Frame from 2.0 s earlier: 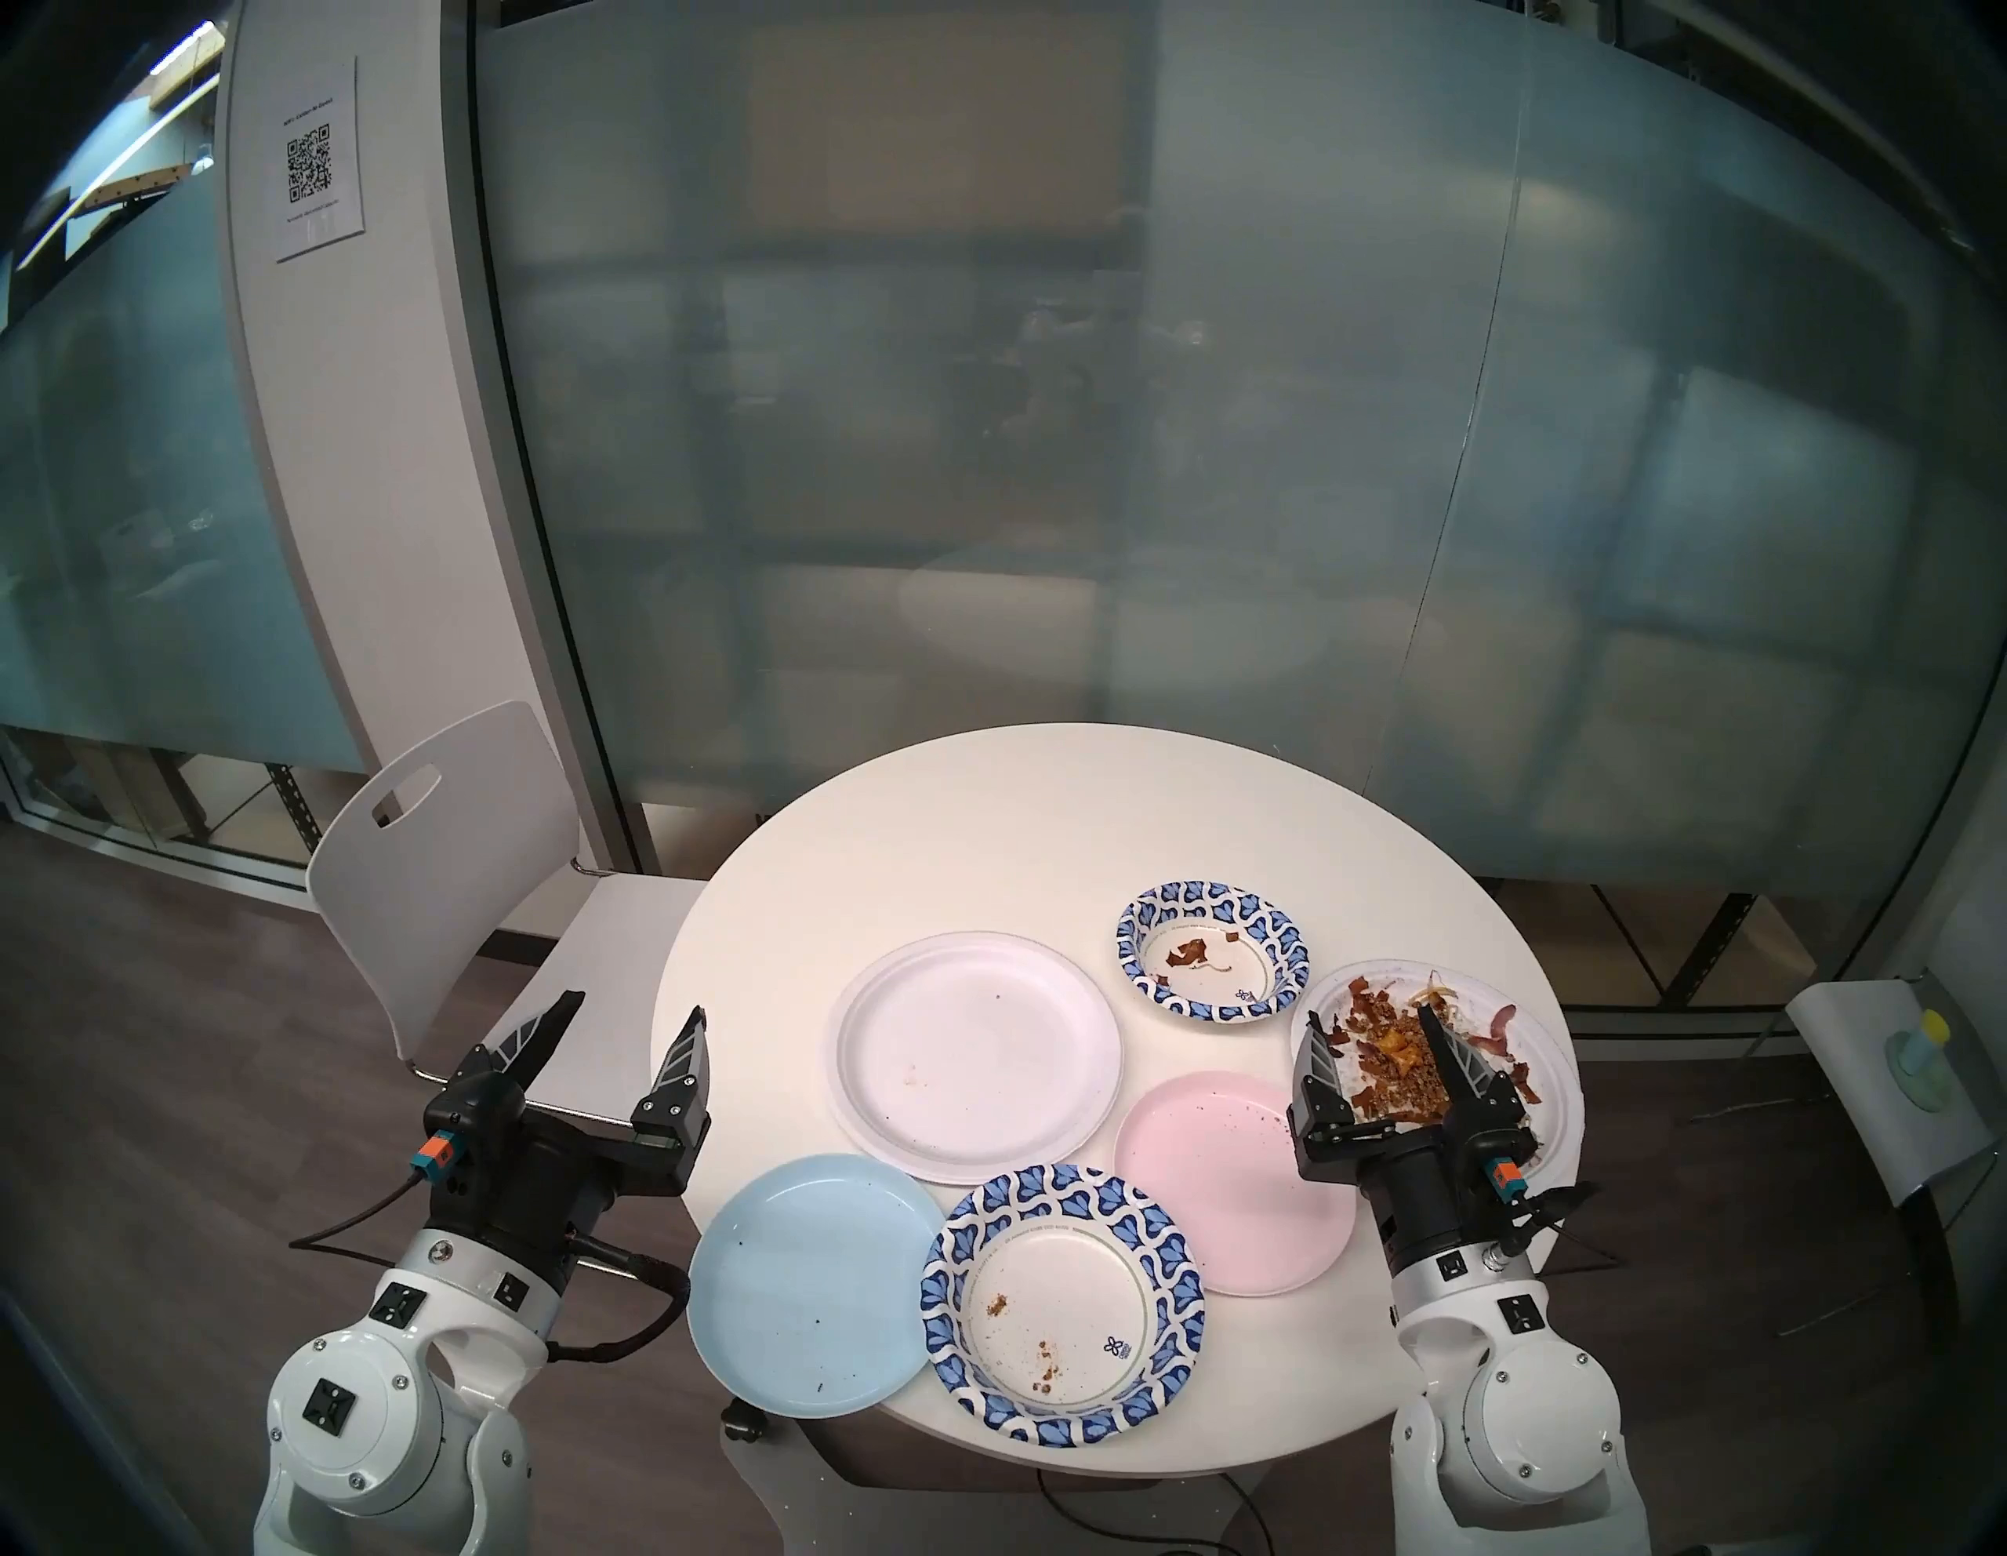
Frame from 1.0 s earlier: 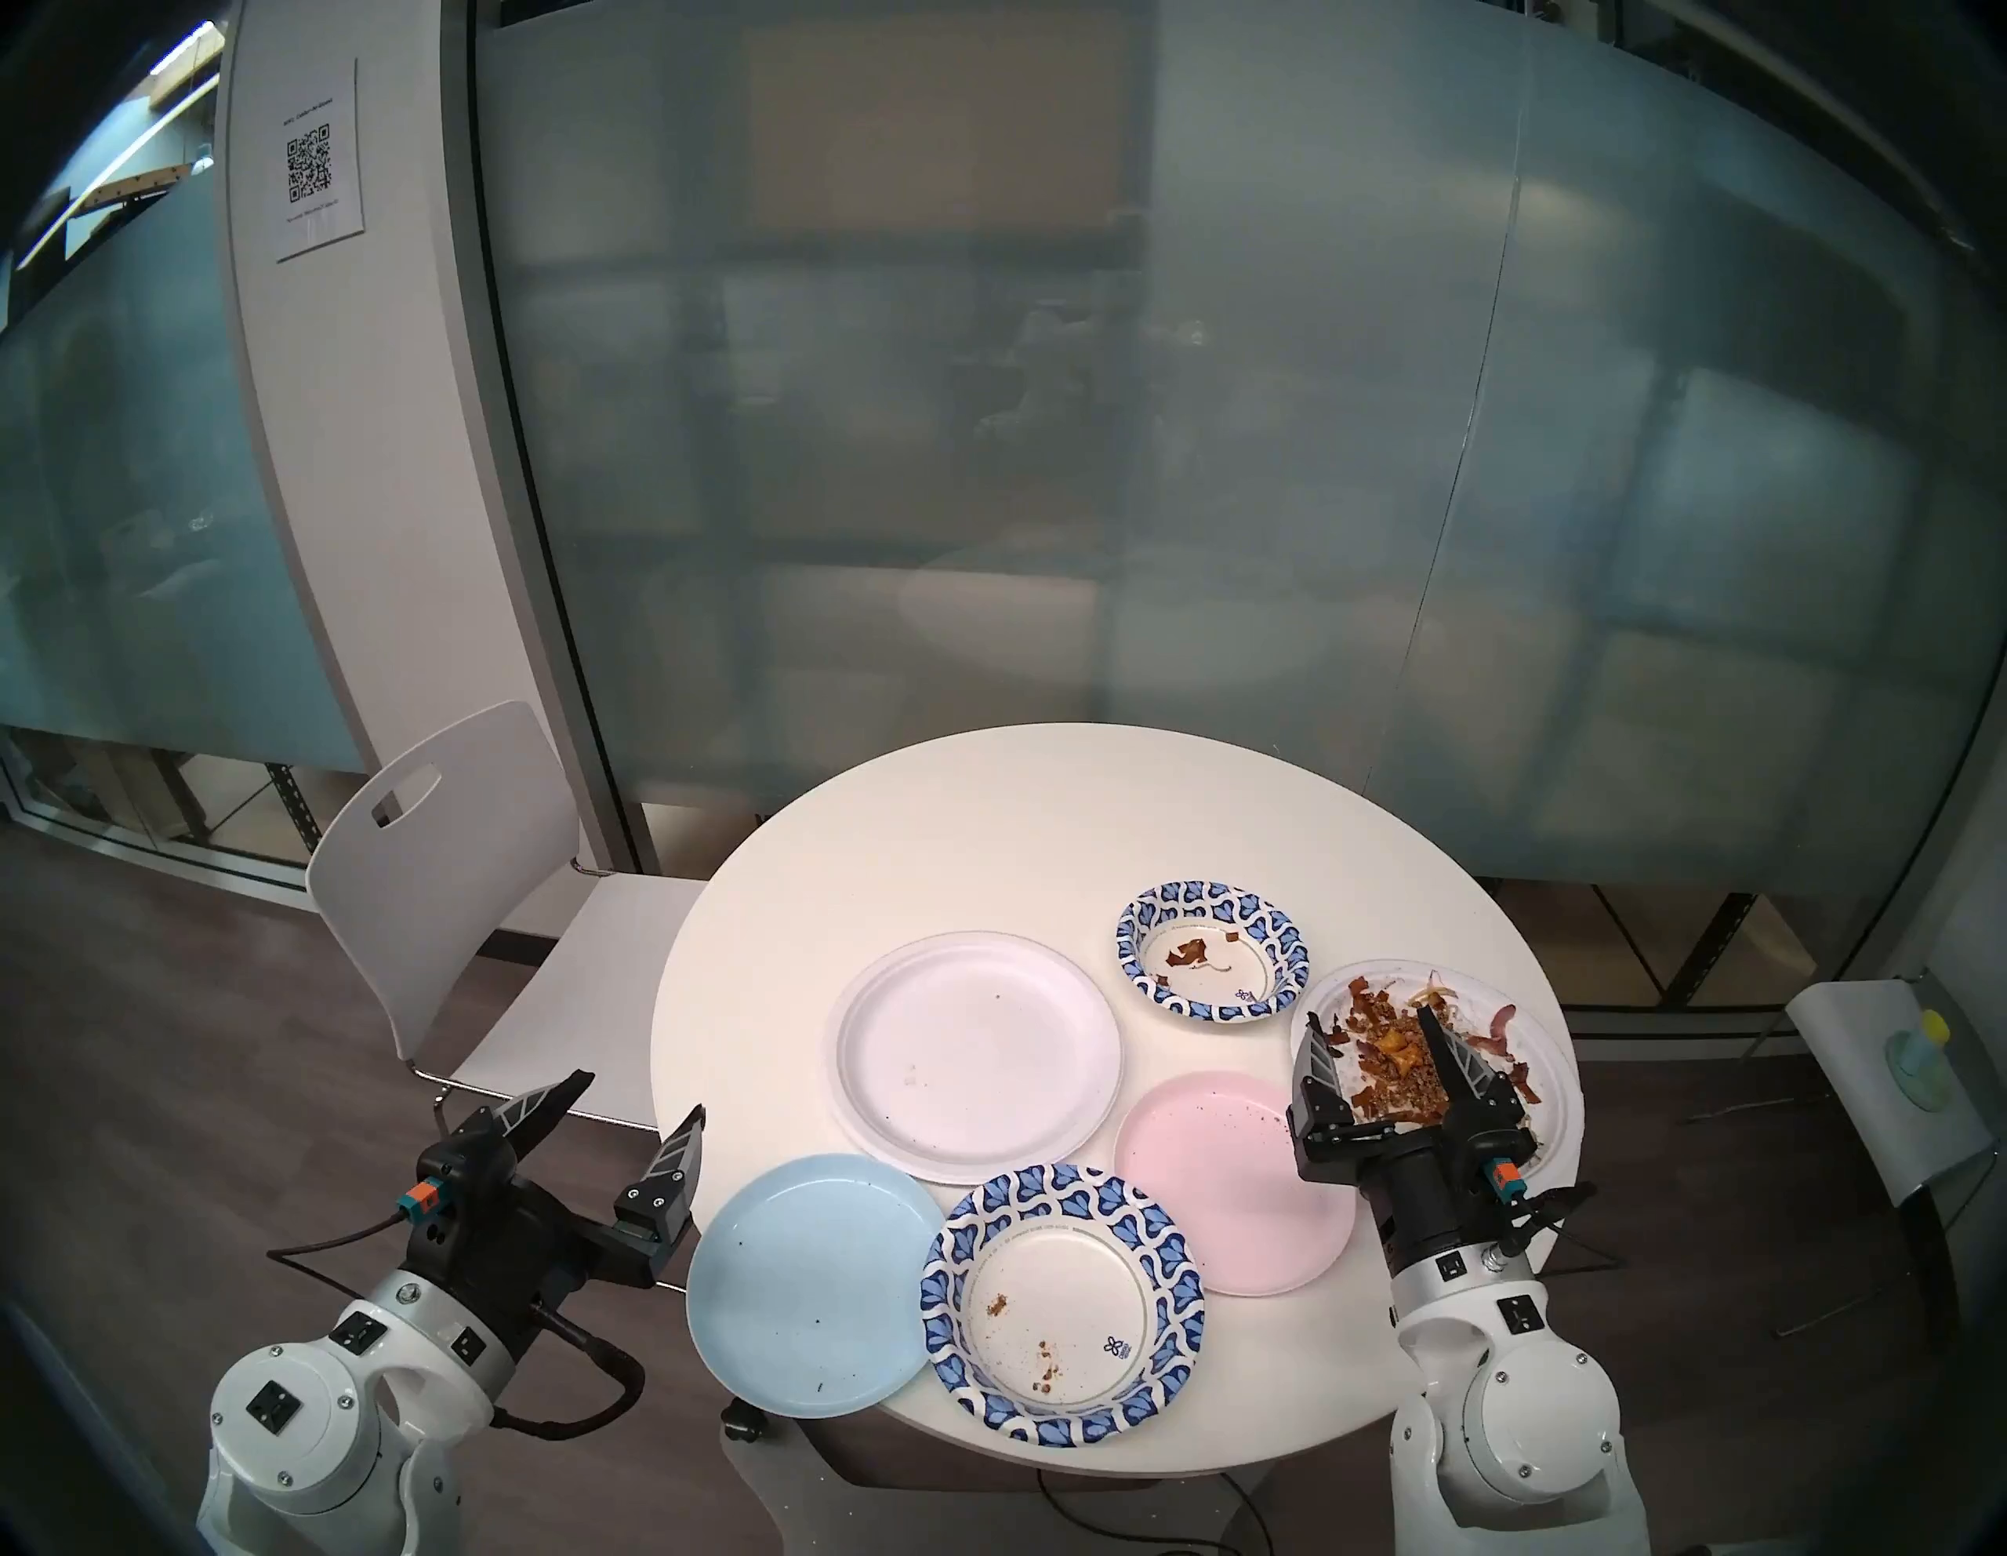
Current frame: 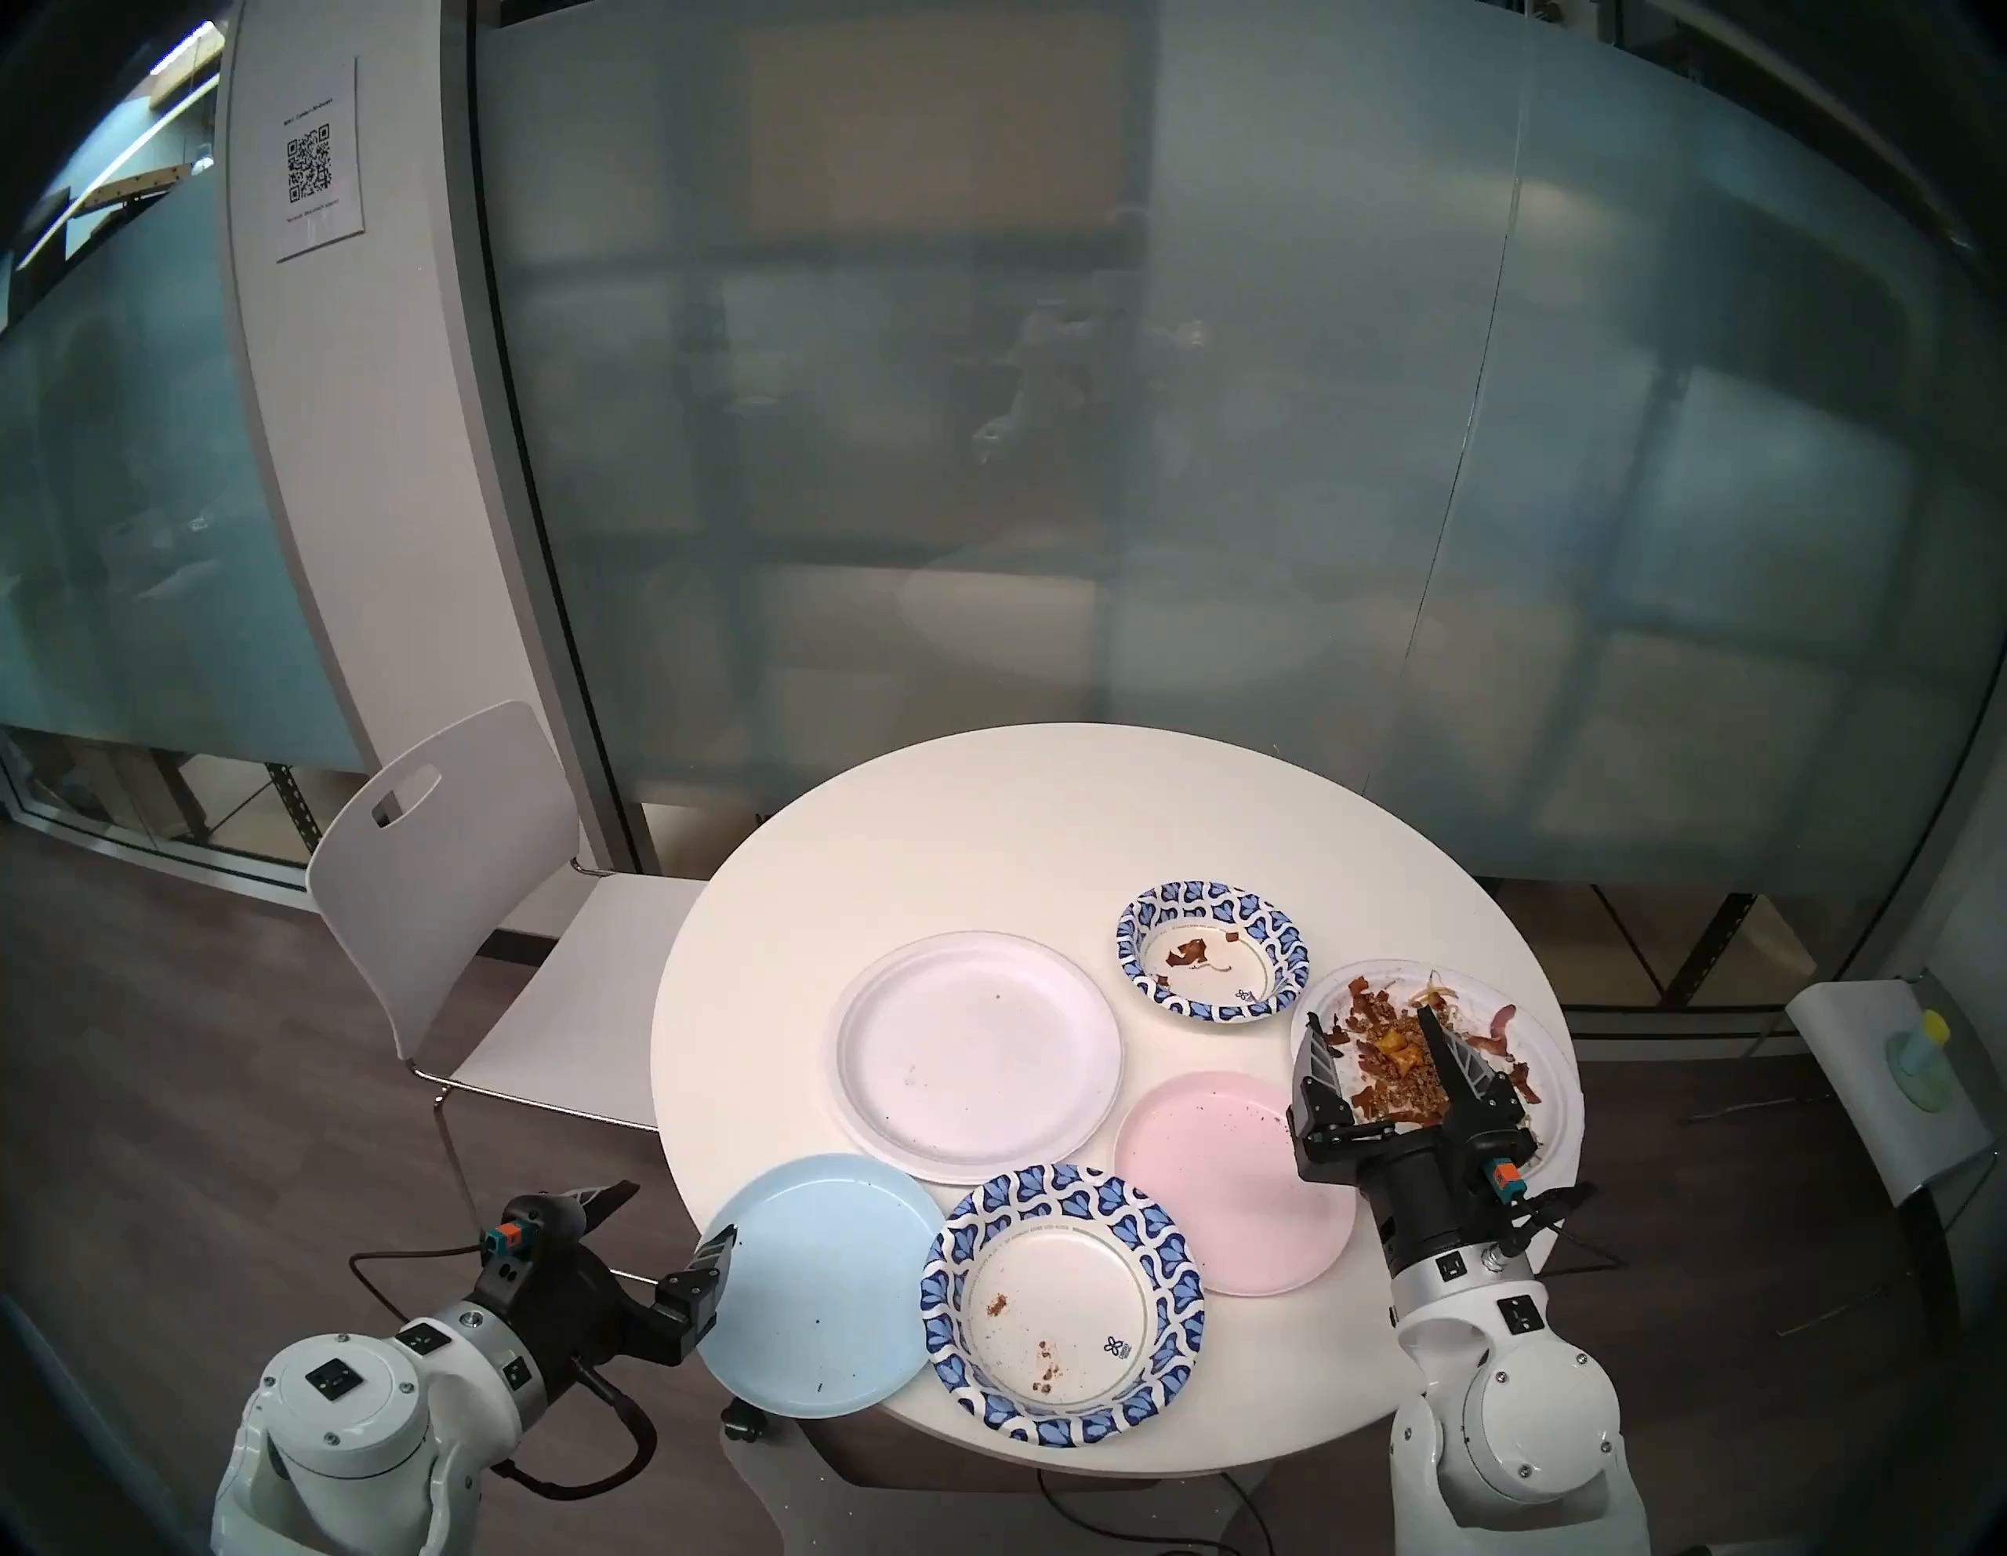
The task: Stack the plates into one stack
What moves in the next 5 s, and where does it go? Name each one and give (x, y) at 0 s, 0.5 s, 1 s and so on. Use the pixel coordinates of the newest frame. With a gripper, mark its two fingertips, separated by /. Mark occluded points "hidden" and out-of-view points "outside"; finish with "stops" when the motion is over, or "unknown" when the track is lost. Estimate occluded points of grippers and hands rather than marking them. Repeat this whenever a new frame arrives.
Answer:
light blue plate: (822, 1283) (822, 1283) (822, 1283) (818, 1282) (809, 1281) (806, 1281) (808, 1285) (797, 1270) (768, 1252) (734, 1255) (770, 1257)
robot's left gripper: (637, 1184)/(732, 1221) (642, 1184)/(735, 1217) (641, 1192)/(732, 1227) (653, 1204)/(743, 1239) (655, 1212)/(745, 1249) (680, 1225)/(733, 1247) (701, 1234)/(716, 1240) (691, 1222)/(699, 1224) (658, 1200)/(665, 1202) (628, 1212)/(633, 1212) (656, 1214)/(660, 1214)

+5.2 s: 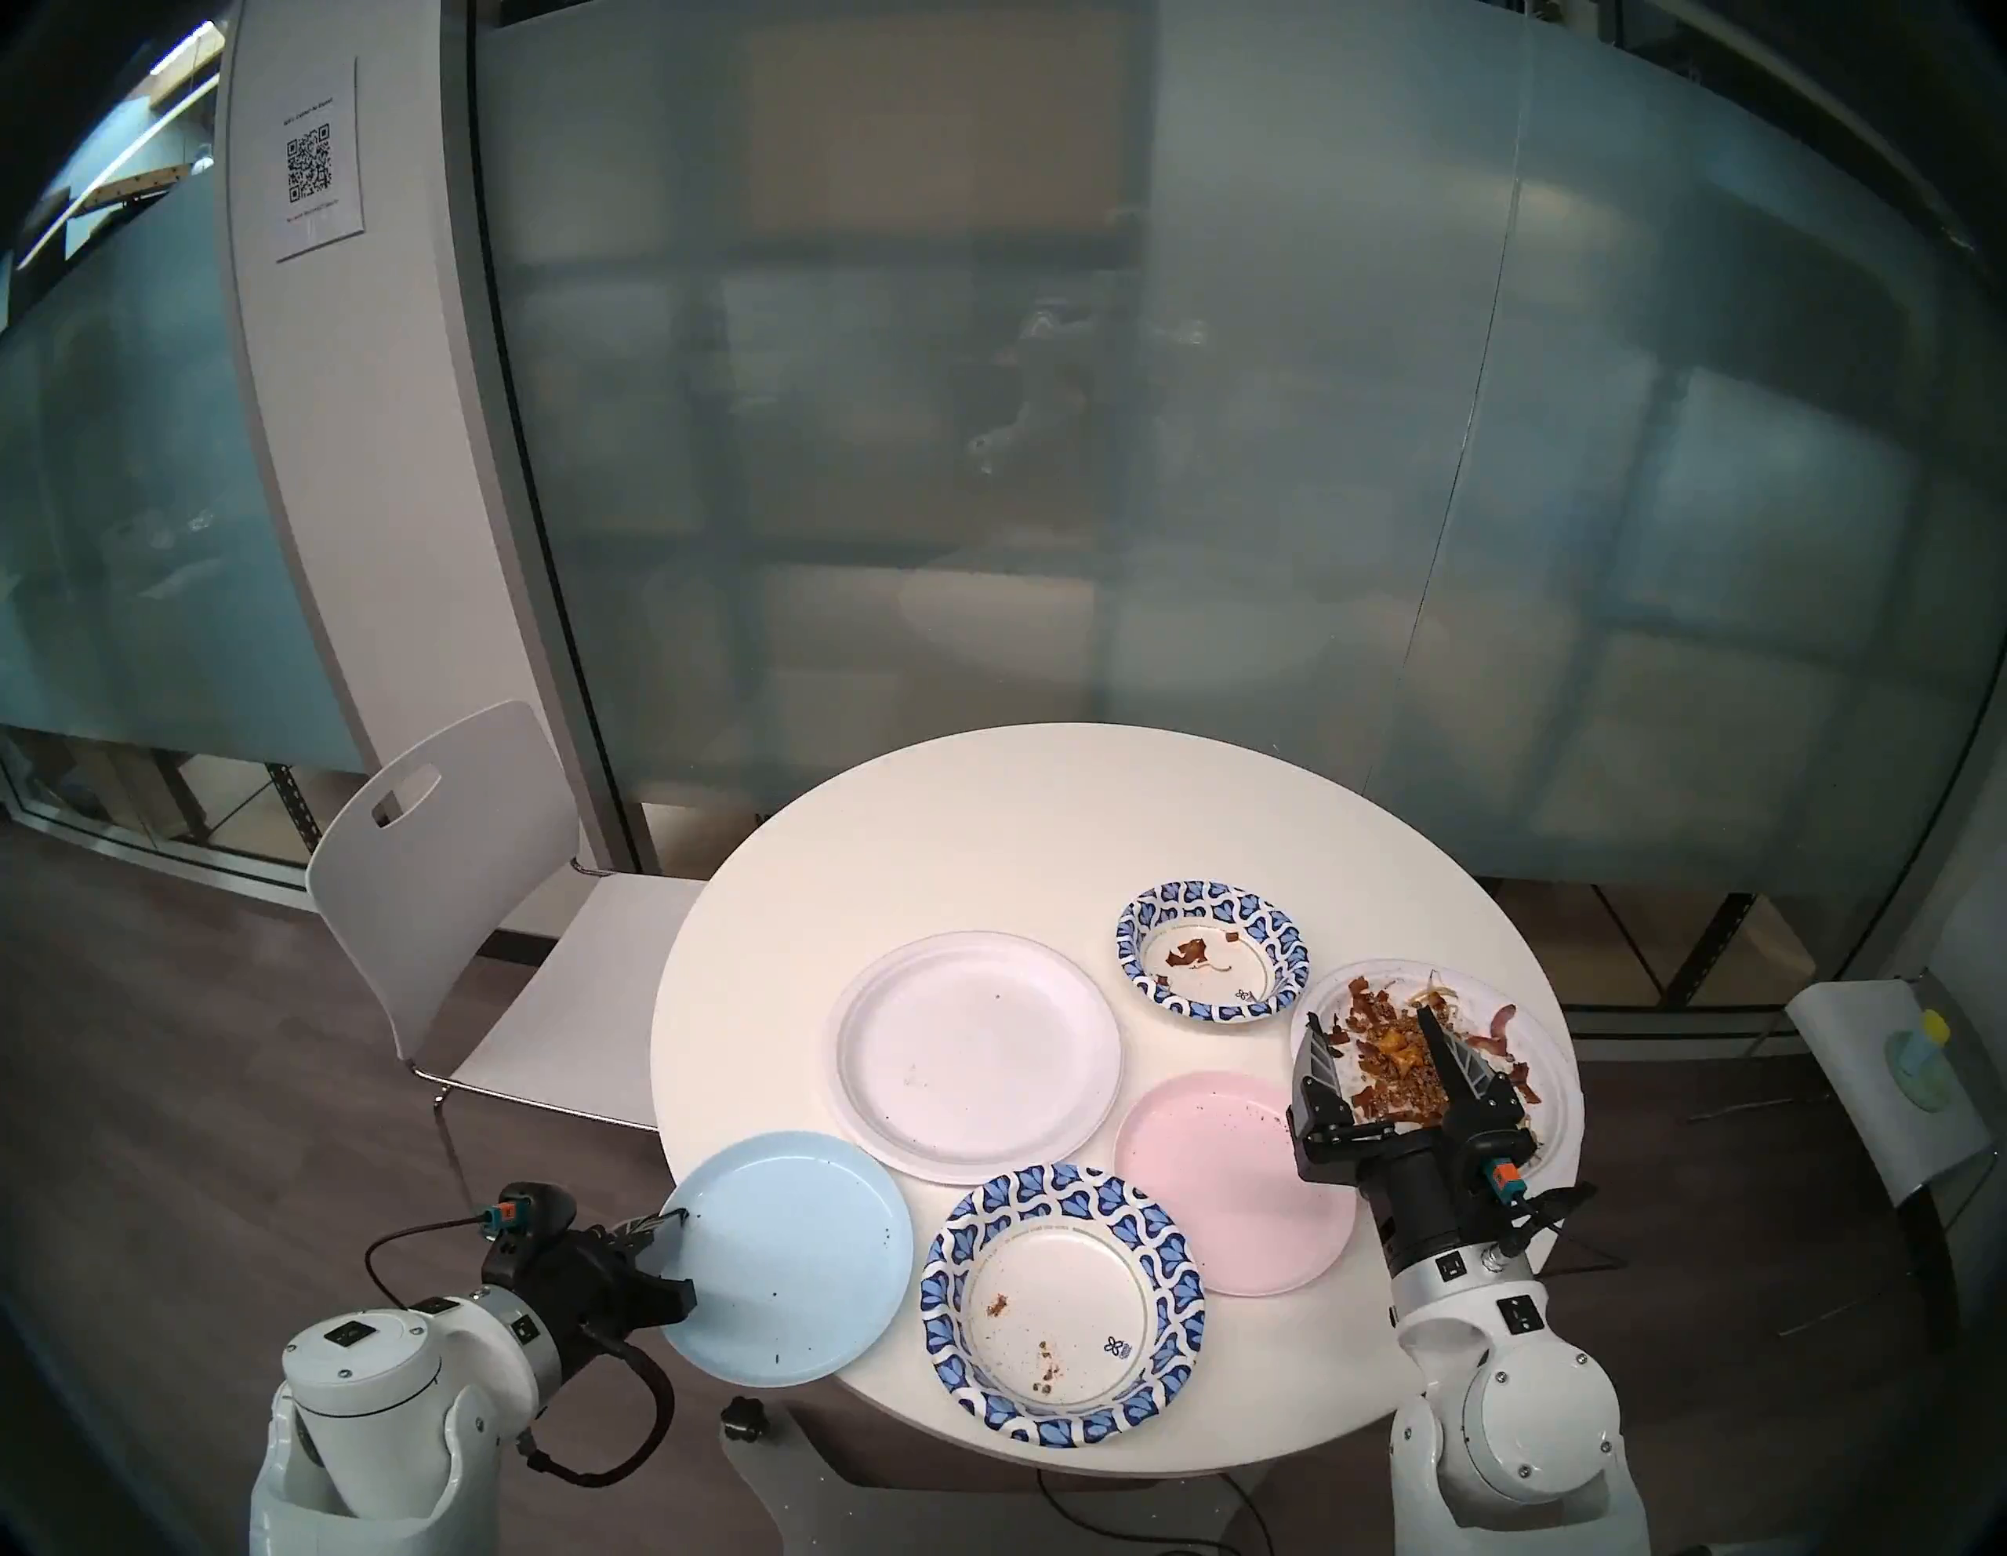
robot's left gripper: (679, 1210)/(683, 1210) (682, 1207)/(686, 1208) (678, 1202)/(713, 1208) (633, 1191)/(687, 1200) (601, 1228)/(666, 1237) (621, 1248)/(685, 1253) (634, 1238)/(698, 1241) (633, 1275)/(701, 1277) (649, 1289)/(724, 1293) (666, 1297)/(742, 1300) (694, 1298)/(741, 1299)

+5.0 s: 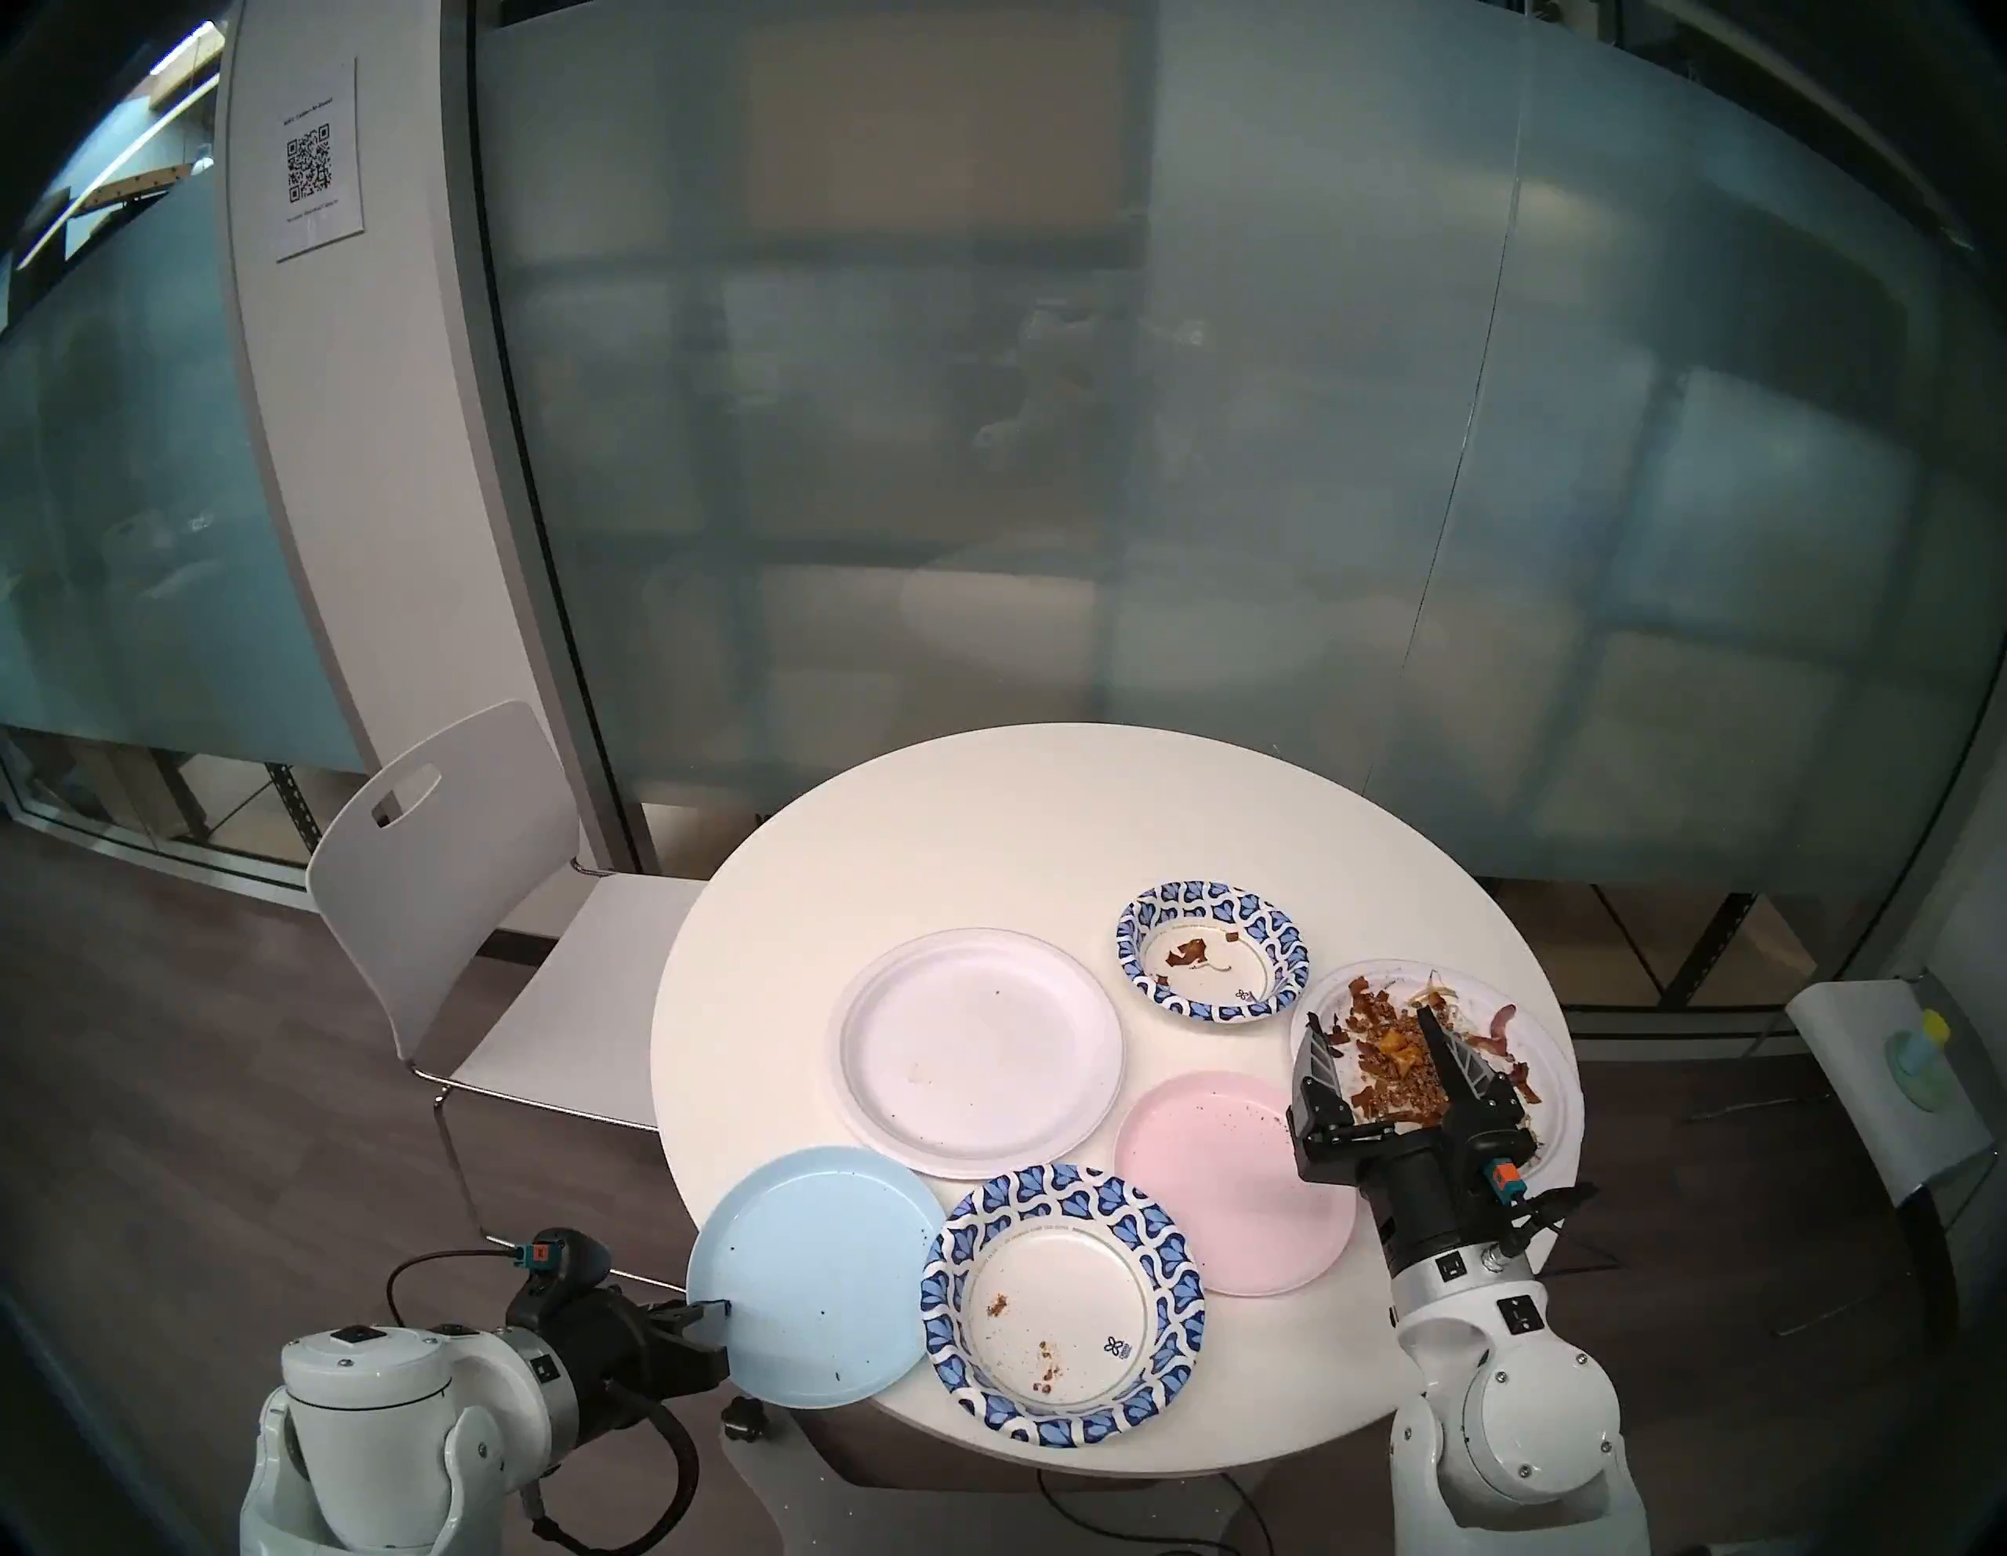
light blue plate: (818, 1277) (796, 1274) (774, 1272) (753, 1249) (739, 1210) (785, 1144) (851, 1100) (919, 1064) (944, 1064) stops
robot's left gripper: (694, 1298)/(741, 1299) (696, 1296)/(710, 1295) (654, 1270)/(658, 1269) (642, 1233)/(646, 1232) (617, 1200)/(621, 1199) (668, 1129)/(672, 1127) (778, 1063)/(781, 1062) (815, 1054)/(819, 1052) (843, 1045)/(847, 1043) (857, 1042)/(872, 1038) (834, 1023)/(873, 1016)

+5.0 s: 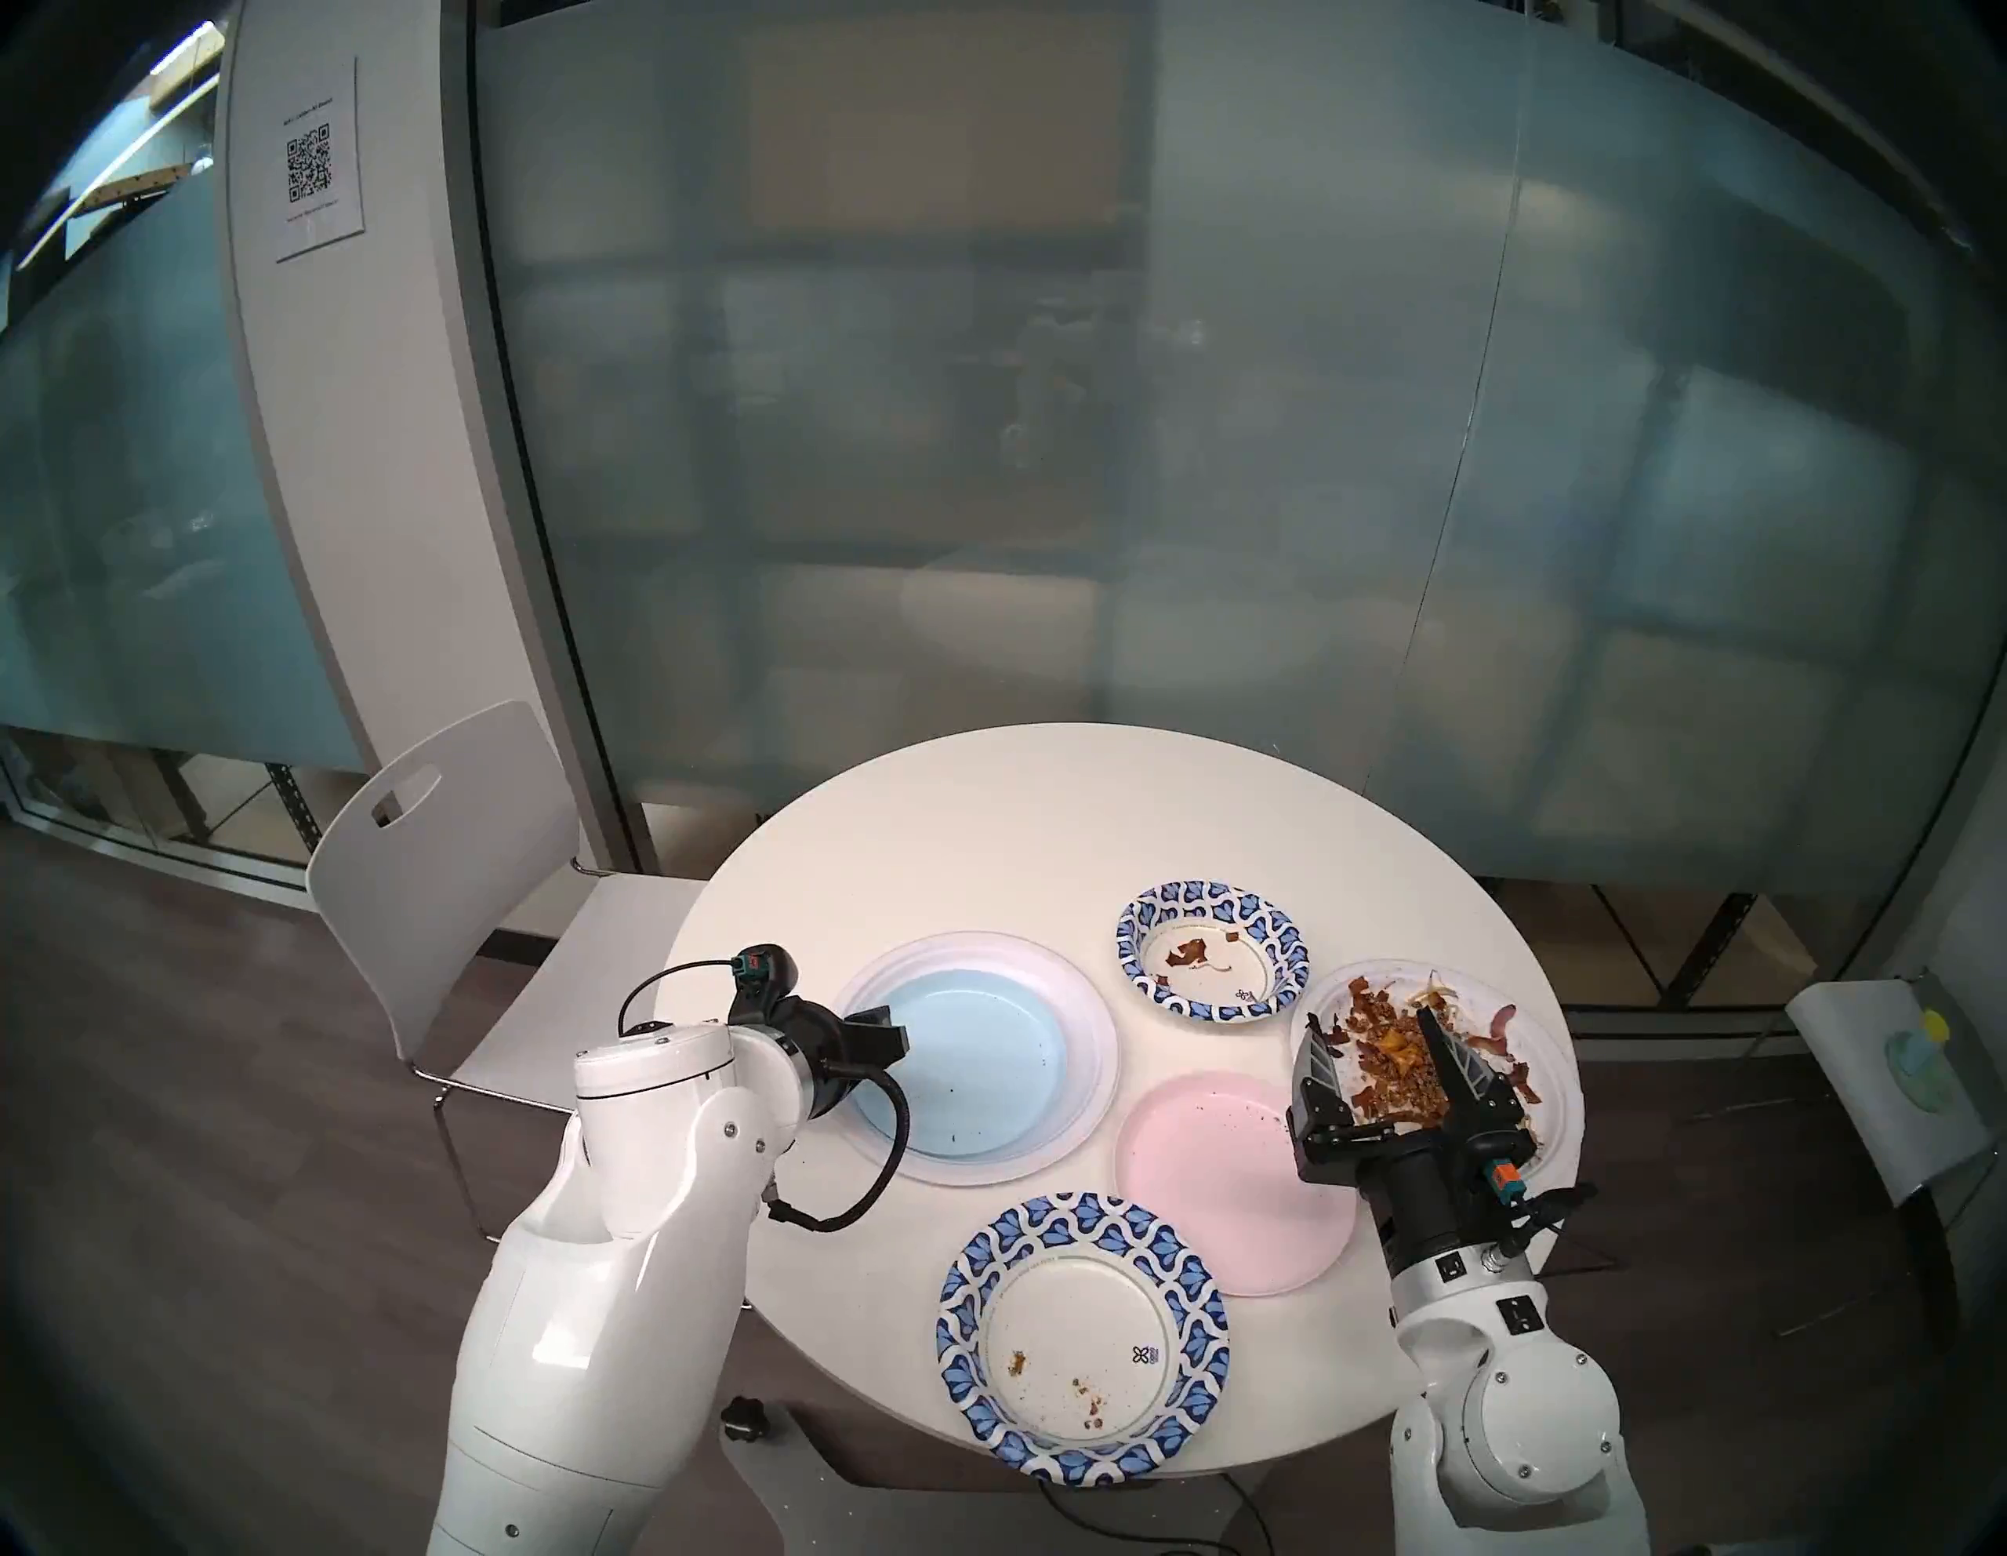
robot's left gripper: (834, 1023)/(873, 1016) (777, 972)/(872, 975) (687, 965)/(785, 966) (674, 991)/(773, 990) (665, 1029)/(766, 1034) stops
robot's right gripper: (1414, 1019)/(1310, 1019) (1414, 1019)/(1310, 1019) (1414, 1019)/(1309, 1019) (1414, 1020)/(1309, 1020) (1411, 1027)/(1306, 1028) (1425, 1072)/(1315, 1072) (1438, 1171)/(1325, 1165) (1453, 1263)/(1340, 1248) (1464, 1268)/(1355, 1255) (1443, 1228)/(1342, 1215) (1420, 1212)/(1325, 1197)

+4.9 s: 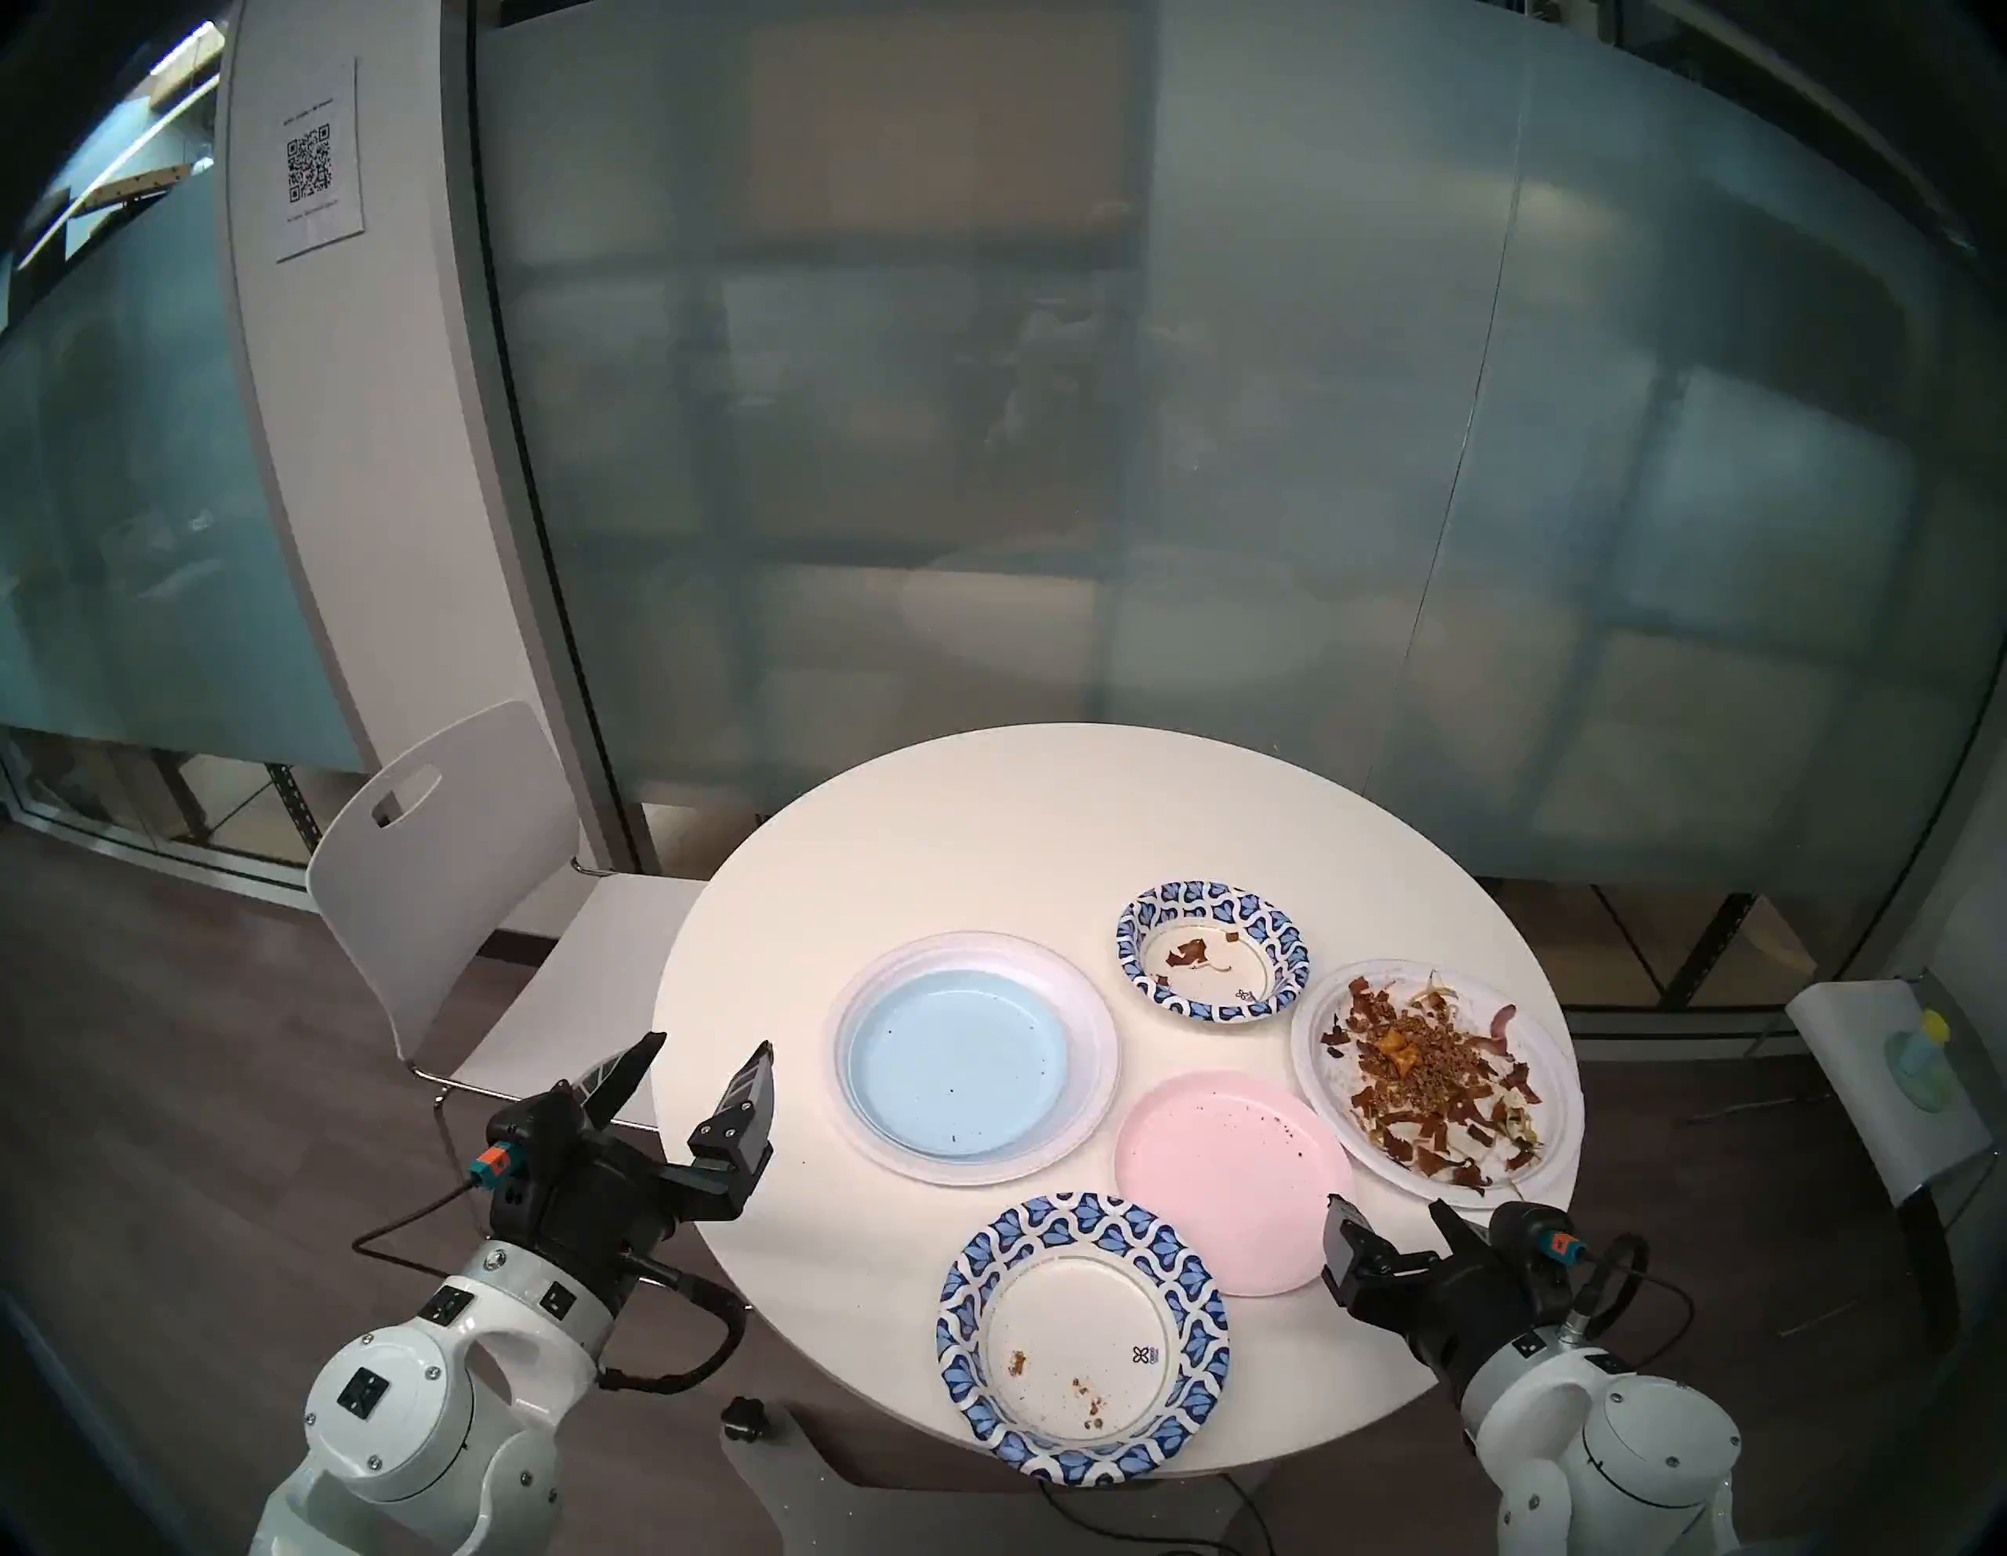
pink plate: (1236, 1183) (1236, 1183) (1236, 1183) (1236, 1183) (1236, 1183) (1241, 1189) (1242, 1200) (1244, 1213) (1254, 1213) (1265, 1204) (1285, 1177)
robot's right gripper: (1425, 1211)/(1329, 1196) (1409, 1217)/(1315, 1201) (1396, 1239)/(1305, 1223) (1383, 1240)/(1288, 1231) (1376, 1227)/(1281, 1222) (1372, 1217)/(1279, 1212) (1353, 1216)/(1297, 1214) (1340, 1218)/(1329, 1218) (1361, 1208)/(1358, 1208) (1364, 1183)/(1360, 1183) (1399, 1156)/(1395, 1156)

